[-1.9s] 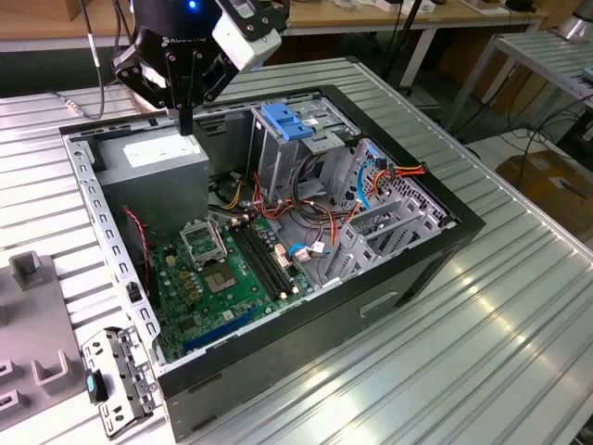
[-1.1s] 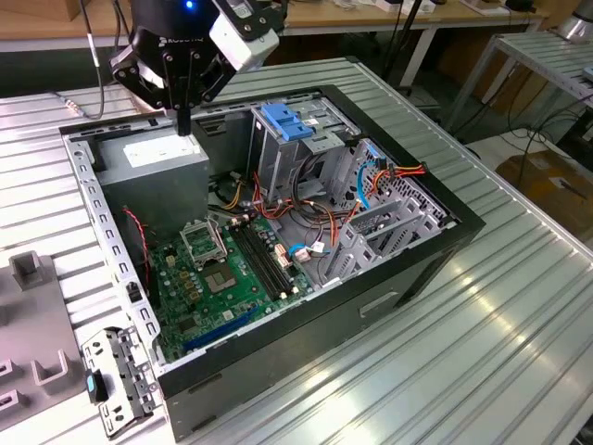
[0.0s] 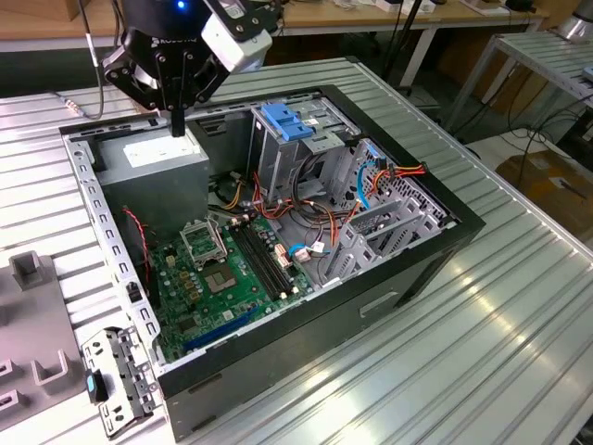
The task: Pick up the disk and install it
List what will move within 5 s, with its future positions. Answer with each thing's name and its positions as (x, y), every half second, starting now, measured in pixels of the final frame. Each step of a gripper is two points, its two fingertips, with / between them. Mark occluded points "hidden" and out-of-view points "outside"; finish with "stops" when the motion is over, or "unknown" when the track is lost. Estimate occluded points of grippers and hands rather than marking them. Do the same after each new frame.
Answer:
gripper: (180, 134)/(180, 135) (178, 135)/(178, 135) (176, 135)/(176, 135) (175, 136)/(174, 136) (173, 136)/(172, 136) (171, 137)/(170, 137) (169, 137)/(168, 137) (166, 138)/(166, 138) (164, 138)/(164, 138) (162, 139)/(161, 139) (159, 139)/(159, 139)

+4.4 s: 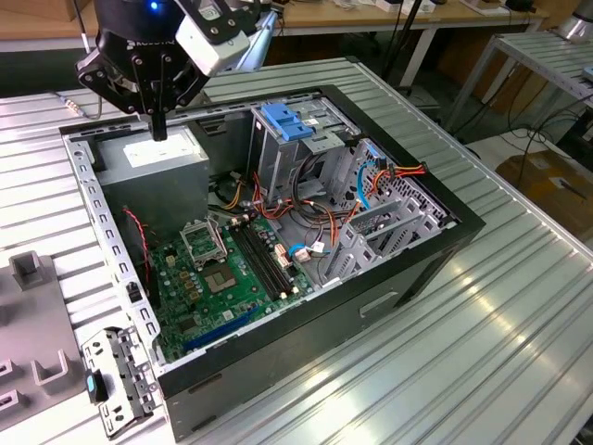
gripper: (162, 139)/(162, 139) (160, 139)/(159, 139) (158, 140)/(157, 140) (156, 140)/(155, 140) (154, 141)/(153, 141) (151, 141)/(151, 142) (148, 142)/(148, 142) (145, 143)/(145, 143) (142, 144)/(142, 144) (139, 144)/(138, 144) (136, 145)/(135, 145)

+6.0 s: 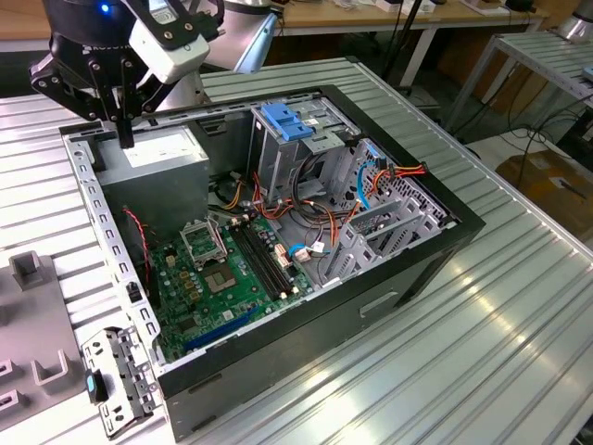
gripper: (130, 146)/(130, 147) (127, 147)/(127, 147) (123, 148)/(122, 148) (119, 149)/(118, 149) (115, 150)/(114, 150) (111, 151)/(110, 151) (106, 152)/(105, 152) (102, 153)/(102, 153) (100, 154)/(99, 154) (100, 154)/(99, 154) (94, 154)/(94, 154)

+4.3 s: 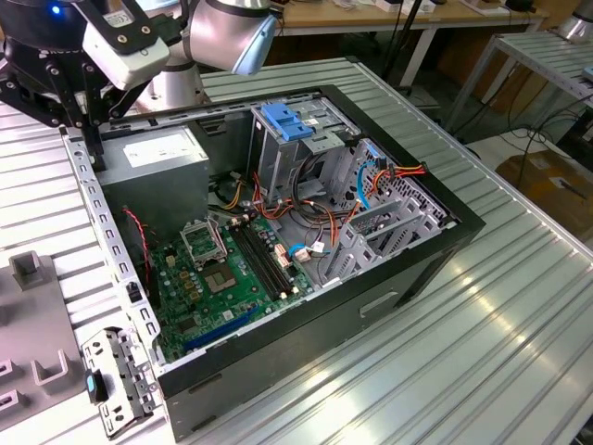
gripper: (100, 154)/(99, 154) (97, 154)/(97, 154) (89, 155)/(88, 155) (79, 156)/(78, 156) (68, 158)/(67, 158) (55, 160)/(55, 160) (40, 162)/(40, 163) (28, 165)/(28, 165) (15, 168)/(15, 168) (1, 170)/outside outside

